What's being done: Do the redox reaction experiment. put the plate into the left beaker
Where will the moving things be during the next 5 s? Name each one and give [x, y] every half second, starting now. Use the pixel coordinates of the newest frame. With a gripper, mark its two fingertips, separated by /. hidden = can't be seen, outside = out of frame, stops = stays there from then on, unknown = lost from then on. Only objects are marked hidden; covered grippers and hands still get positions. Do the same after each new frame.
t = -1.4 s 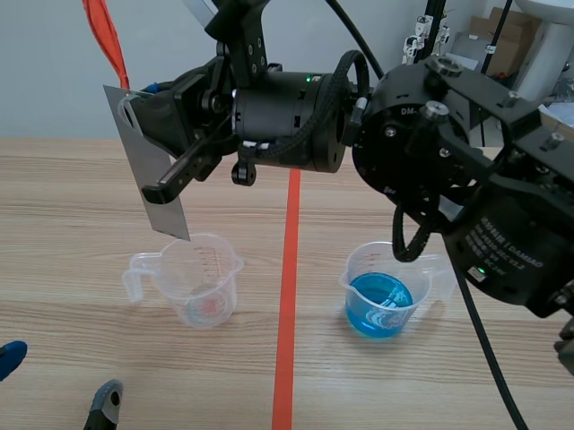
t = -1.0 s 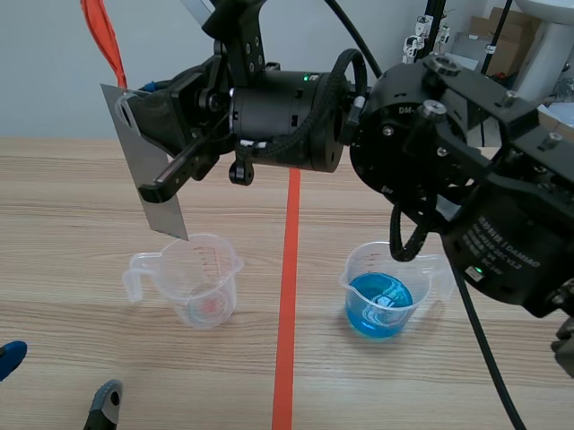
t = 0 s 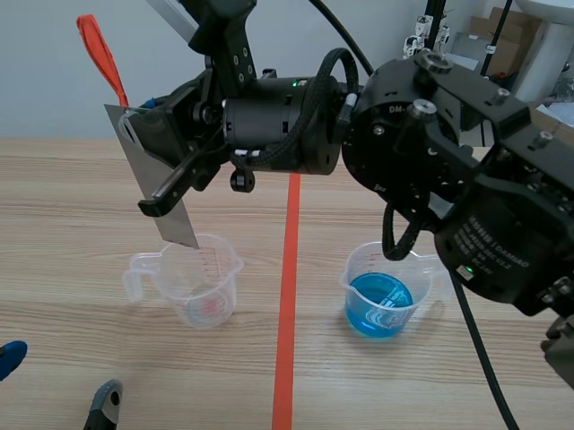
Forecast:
metal plate with red tab: [148, 167] [158, 177] [169, 188] [171, 218] [171, 234] [171, 243] [183, 253] [201, 262] stops
robot's right gripper: [134, 122]/[135, 122] [132, 121]/[132, 120] [164, 146]/[165, 146] [159, 182]/[159, 181] [161, 201]/[162, 200] [165, 222]/[165, 221] [159, 224]/[164, 219] [146, 243]/[204, 188] stops

